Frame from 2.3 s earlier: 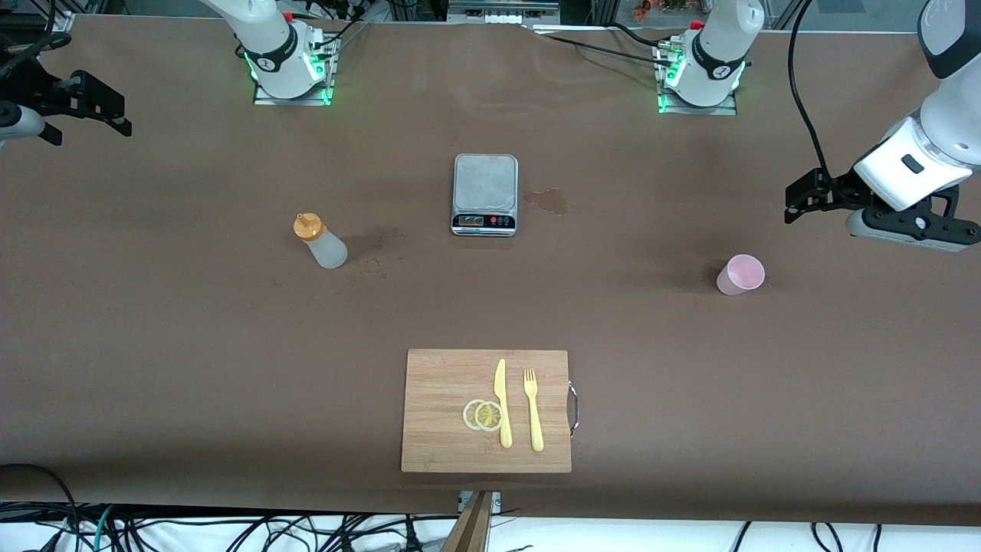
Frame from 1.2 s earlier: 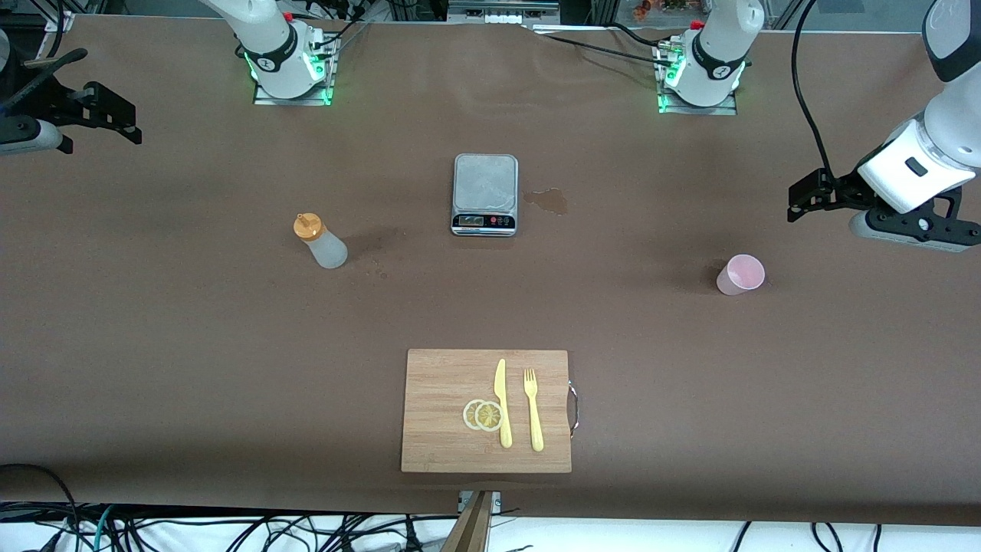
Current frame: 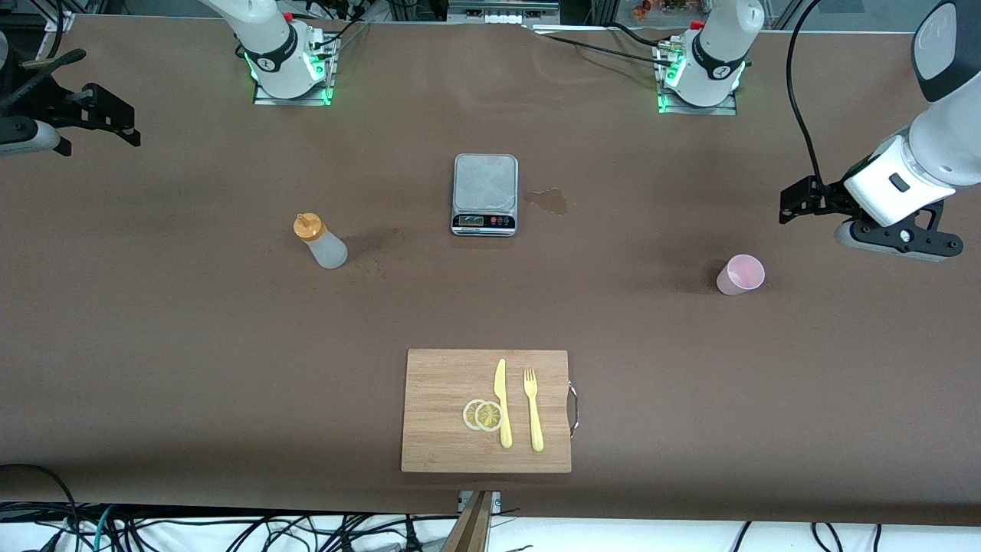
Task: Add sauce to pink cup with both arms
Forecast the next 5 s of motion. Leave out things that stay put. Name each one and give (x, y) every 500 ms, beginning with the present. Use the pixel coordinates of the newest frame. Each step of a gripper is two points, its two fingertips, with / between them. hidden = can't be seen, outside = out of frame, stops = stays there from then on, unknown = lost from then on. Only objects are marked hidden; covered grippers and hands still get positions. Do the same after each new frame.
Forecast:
pink cup: (740, 274) (740, 274) (740, 274) (740, 274) (740, 274) (740, 274) (740, 274) (739, 274) (737, 273) (709, 265) hidden
robot's left gripper: (783, 218)/(841, 228) (779, 217)/(836, 228) (772, 212)/(828, 223) (774, 214)/(829, 224) (770, 223)/(825, 233) (758, 259)/(806, 274) (754, 264)/(795, 280) (747, 271)/(778, 283) (750, 271)/(759, 275) (745, 279)/(747, 280) (635, 233)/(636, 234)

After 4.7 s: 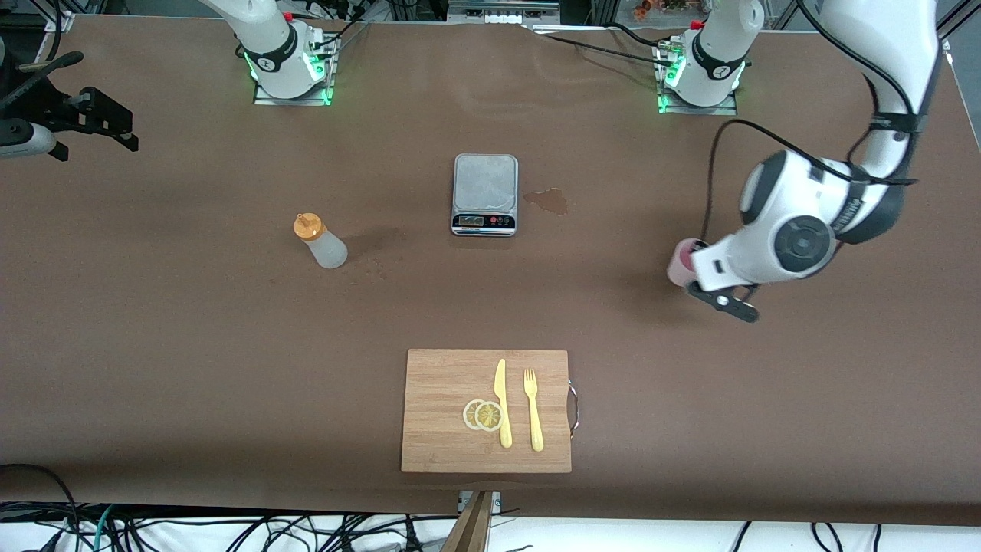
pink cup: (688, 261) hidden hidden hidden hidden hidden (483, 173) stops
robot's left gripper: (708, 265)/(710, 266) (591, 208)/(593, 208) (514, 172)/(516, 173) (500, 169)/(501, 169) (495, 166)/(503, 168) (479, 161)/(515, 168) (528, 169)/(580, 174) (636, 194)/(698, 200) (849, 167)/(920, 178) (851, 171)/(919, 181) (843, 182)/(909, 191)
robot's right gripper: (68, 155)/(133, 146) (70, 154)/(135, 145) (71, 156)/(136, 147) (70, 156)/(134, 147) (70, 156)/(134, 147) (70, 156)/(134, 147) (95, 160)/(152, 134) (145, 197)/(185, 157) (189, 241)/(202, 192) (243, 264)/(240, 219) (288, 264)/(285, 225)

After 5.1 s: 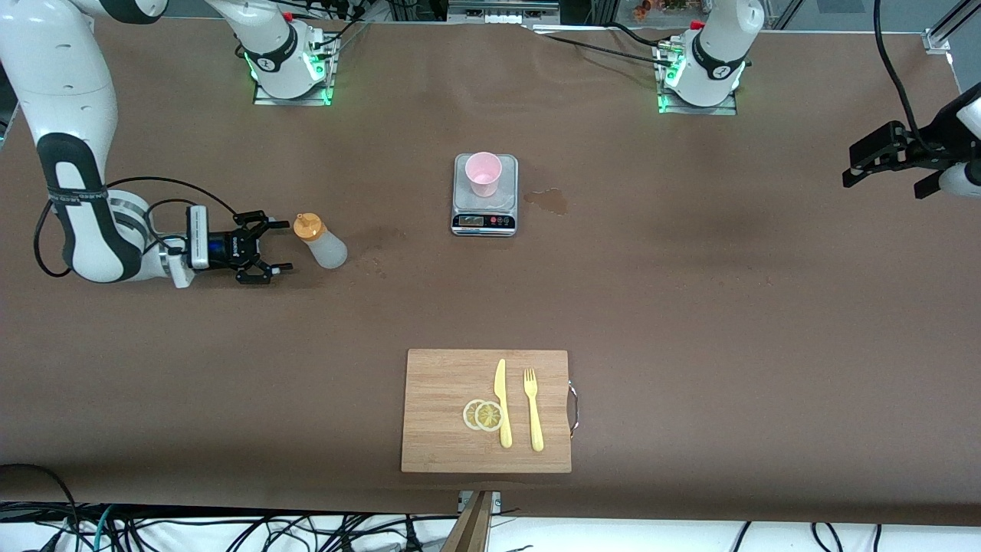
sauce bottle with orange cap: (322, 242) (322, 242) (322, 242) (323, 245) (342, 233) (366, 217) (390, 202) (400, 179) (405, 160) (411, 145) (414, 139)
robot's right gripper: (293, 264)/(289, 225) (318, 263)/(316, 225) (331, 259)/(330, 221) (338, 255)/(337, 226) (336, 267)/(337, 255) (369, 258)/(370, 248) (404, 220)/(405, 211) (412, 197)/(414, 188) (411, 178)/(414, 170) (416, 163)/(419, 155) (415, 159)/(417, 151)

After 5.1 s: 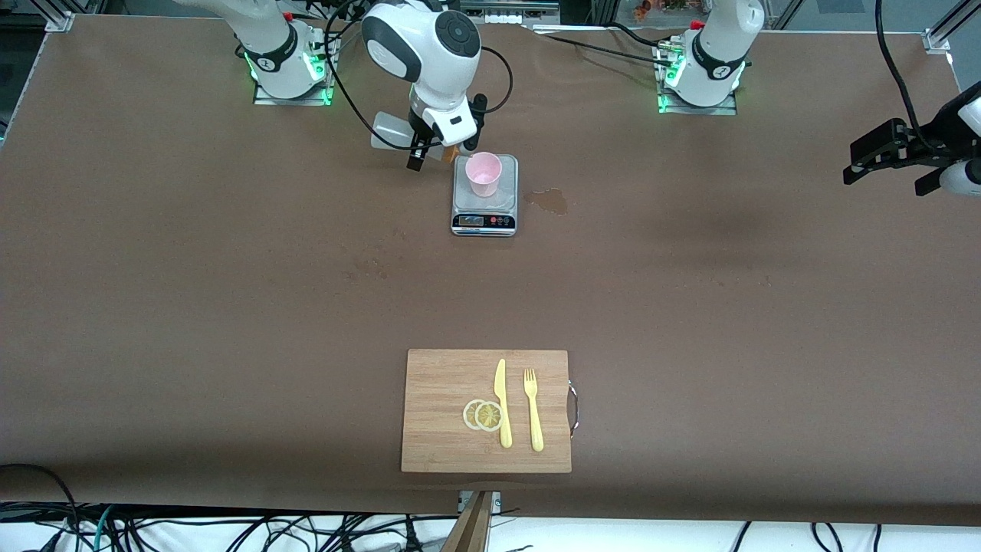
sauce bottle with orange cap: (414, 138) (418, 138) (408, 144) (396, 150) (380, 161) (343, 190) (307, 225) (307, 253) (307, 282) (327, 285) (336, 287)
robot's right gripper: (415, 158)/(418, 150) (418, 159)/(421, 151) (416, 157)/(418, 149) (418, 161)/(420, 153) (385, 175)/(387, 166) (345, 202)/(346, 191) (314, 237)/(314, 226) (310, 259)/(309, 250) (328, 281)/(328, 272) (352, 289)/(352, 280) (351, 298)/(351, 267)

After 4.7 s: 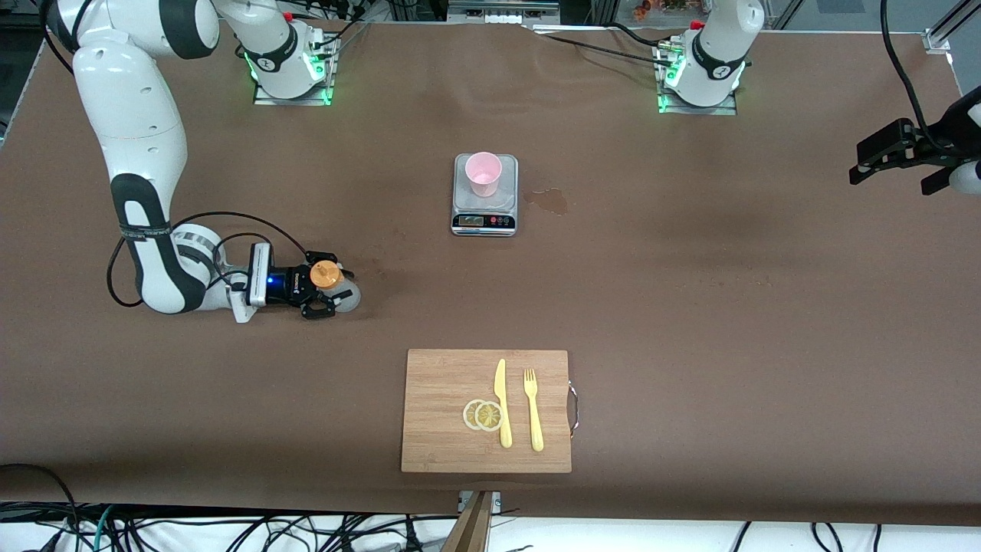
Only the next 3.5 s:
robot's right gripper: (356, 291)/(357, 275) (333, 302)/(333, 262) (266, 290)/(260, 248) (192, 275)/(196, 226) (132, 232)/(166, 189) (112, 197)/(162, 168) (95, 187)/(154, 165) (96, 180)/(155, 166)

